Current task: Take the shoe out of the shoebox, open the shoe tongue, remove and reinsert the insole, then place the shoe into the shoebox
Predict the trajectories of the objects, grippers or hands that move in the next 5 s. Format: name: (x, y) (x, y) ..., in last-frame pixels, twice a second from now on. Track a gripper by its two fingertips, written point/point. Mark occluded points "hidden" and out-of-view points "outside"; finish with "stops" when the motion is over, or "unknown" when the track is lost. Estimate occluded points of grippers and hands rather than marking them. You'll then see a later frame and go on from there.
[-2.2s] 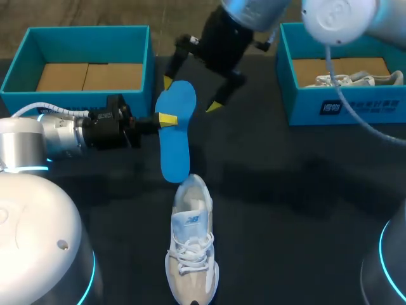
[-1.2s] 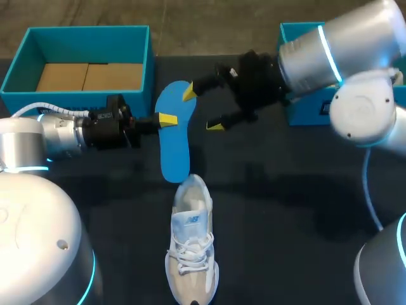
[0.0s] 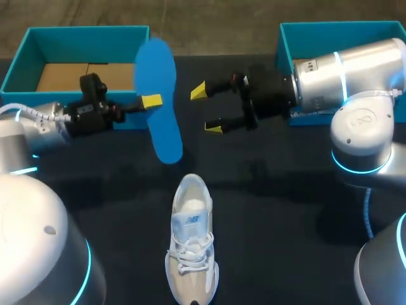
blue and black insole: (159, 97) (152, 95) (146, 94) (140, 95) (143, 108) (150, 121) (150, 121) (149, 119) (150, 114) (154, 109) (157, 107)
robot's left gripper: (160, 99)/(160, 98) (151, 102)/(151, 103) (146, 105)/(146, 107) (148, 103)/(147, 106) (149, 106)/(149, 108) (157, 114)/(157, 116) (154, 114)/(154, 116) (152, 109)/(152, 111) (151, 104)/(151, 106) (158, 100)/(159, 101) (160, 98)/(160, 100)
robot's right gripper: (191, 98)/(204, 125) (191, 98)/(204, 125) (191, 98)/(204, 125) (191, 98)/(204, 125) (191, 98)/(204, 125) (191, 98)/(204, 125) (191, 98)/(204, 125) (191, 98)/(204, 125) (191, 98)/(204, 125) (184, 100)/(197, 124) (168, 104)/(182, 122)

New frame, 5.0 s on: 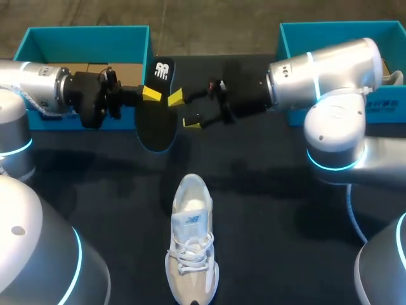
blue and black insole: (157, 107) (157, 106) (161, 106) (164, 107) (166, 109) (168, 111) (173, 113) (180, 118) (188, 125) (194, 131) (198, 136)
robot's left gripper: (160, 98)/(160, 100) (161, 97)/(161, 99) (165, 97)/(165, 98) (167, 99)/(167, 101) (169, 100)/(169, 101) (169, 100)/(169, 105) (148, 95)/(145, 122) (138, 96)/(130, 127) (139, 117)/(121, 147) (141, 122)/(118, 151) (147, 142)/(125, 170)
robot's right gripper: (168, 104)/(182, 122) (159, 108)/(167, 117) (161, 111)/(168, 119) (162, 113)/(167, 119) (164, 113)/(167, 116) (166, 113)/(167, 114) (172, 118)/(173, 118) (176, 122)/(177, 122) (185, 132)/(186, 132) (193, 136)/(193, 136) (197, 143)/(198, 143)

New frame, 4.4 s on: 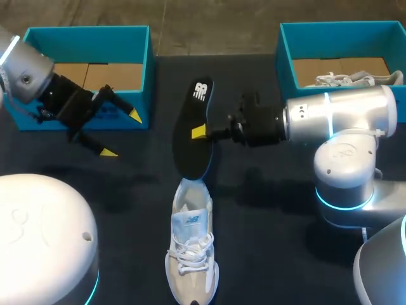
blue and black insole: (193, 130) (197, 135) (201, 140) (196, 140) (191, 142) (186, 146) (181, 149) (178, 154) stops
robot's left gripper: (139, 123)/(118, 152) (148, 137)/(125, 167) (144, 145)/(125, 171) (144, 156)/(129, 180) (145, 162)/(131, 187) (144, 169)/(129, 195) (145, 180)/(129, 204) (149, 183)/(133, 206) (151, 186)/(134, 210) stops
robot's right gripper: (192, 136)/(193, 136) (195, 141)/(196, 141) (200, 146)/(200, 147) (195, 148)/(195, 148) (189, 153)/(190, 153) (185, 160)/(185, 159) (180, 162)/(181, 162) (176, 168)/(177, 167) (176, 172)/(177, 172) (177, 179)/(177, 179) (177, 173)/(177, 173)

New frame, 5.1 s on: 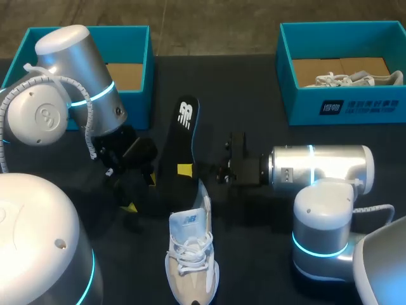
blue and black insole: (179, 157) (183, 154) (187, 152) (191, 151) (191, 156) (192, 161) (191, 165) (191, 172) (191, 178) (191, 183) (190, 188)
robot's right gripper: (178, 170)/(178, 169) (183, 164)/(184, 164) (186, 164)/(187, 164) (190, 163)/(190, 163) (191, 170)/(192, 169) (191, 174)/(192, 174) (190, 178)/(190, 178) (190, 186)/(190, 186) (190, 192)/(191, 191) (191, 199)/(191, 198) (190, 204)/(191, 204)

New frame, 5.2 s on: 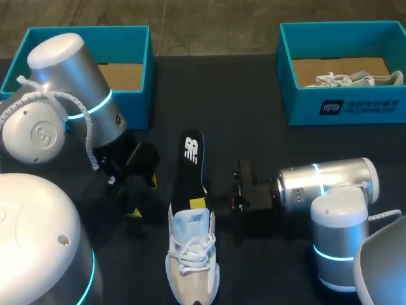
blue and black insole: (190, 190) (189, 191) (186, 187) (186, 187) (186, 188) (189, 197) (191, 204) (193, 203) (193, 202) (195, 210) (196, 216)
white and beige sneaker: (192, 242) (192, 241) (197, 239) stops
robot's right gripper: (190, 206)/(191, 206) (188, 208)/(190, 205) (184, 198)/(185, 195) (183, 194)/(183, 193) (181, 188)/(181, 188) (183, 200)/(183, 200) (182, 209)/(182, 209) (177, 202)/(178, 198) (177, 193)/(178, 192) (181, 200)/(181, 200) (179, 209)/(180, 208)

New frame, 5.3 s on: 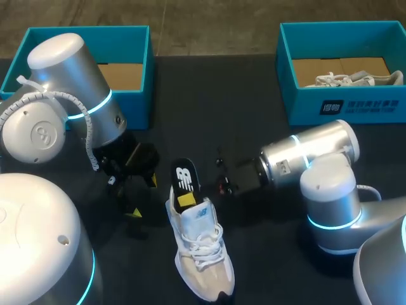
blue and black insole: (196, 216) (197, 216) (198, 225) (198, 231) (198, 233) (199, 236) (200, 238) (201, 239) (203, 238) (204, 235) (206, 231)
white and beige sneaker: (200, 238) (200, 238) (200, 238) (200, 238) (200, 239) (200, 239) (200, 239) (201, 239) (202, 238) (203, 234) (205, 231)
robot's right gripper: (179, 202)/(180, 199) (186, 192)/(186, 192) (185, 202)/(186, 202) (182, 206)/(183, 204) (180, 193)/(181, 192) (180, 200)/(180, 200) (180, 205)/(180, 204) (180, 196)/(180, 196) (181, 206)/(181, 206) (177, 202)/(180, 198) (174, 195)/(178, 186)

